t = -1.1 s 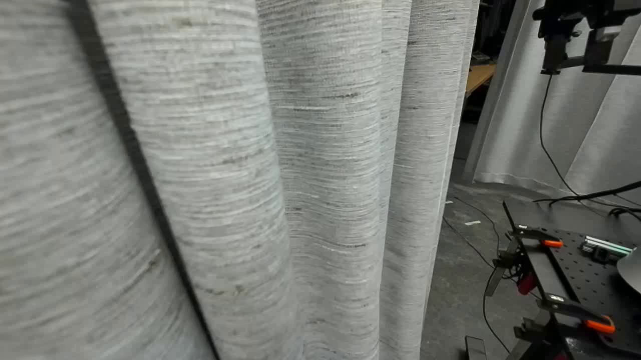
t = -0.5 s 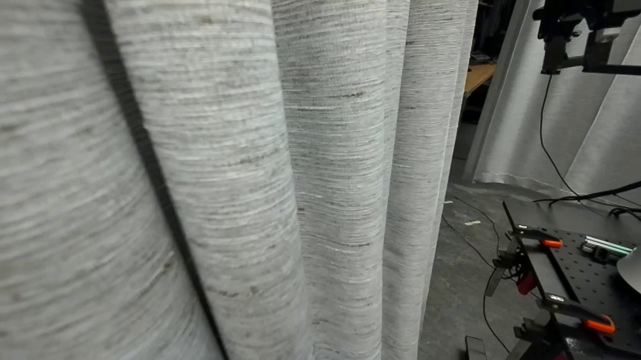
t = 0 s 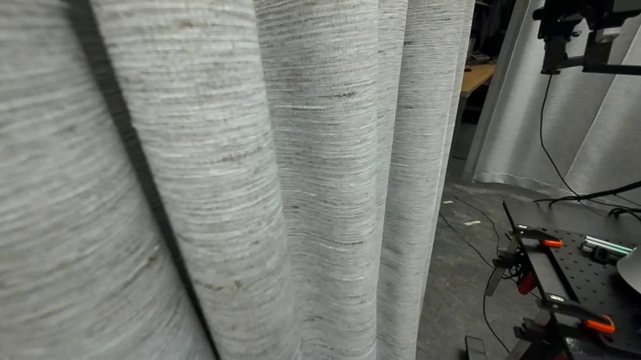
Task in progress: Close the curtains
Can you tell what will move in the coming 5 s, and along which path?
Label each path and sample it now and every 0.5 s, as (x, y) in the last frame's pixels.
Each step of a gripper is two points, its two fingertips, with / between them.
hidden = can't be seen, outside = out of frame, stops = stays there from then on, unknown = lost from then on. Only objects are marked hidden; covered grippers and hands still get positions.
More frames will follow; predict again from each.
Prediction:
black robot gripper: (552, 69)/(594, 68) (552, 69)/(594, 68) (549, 70)/(588, 68) (536, 53)/(568, 55) (525, 36)/(551, 41) outside outside outside outside outside outside

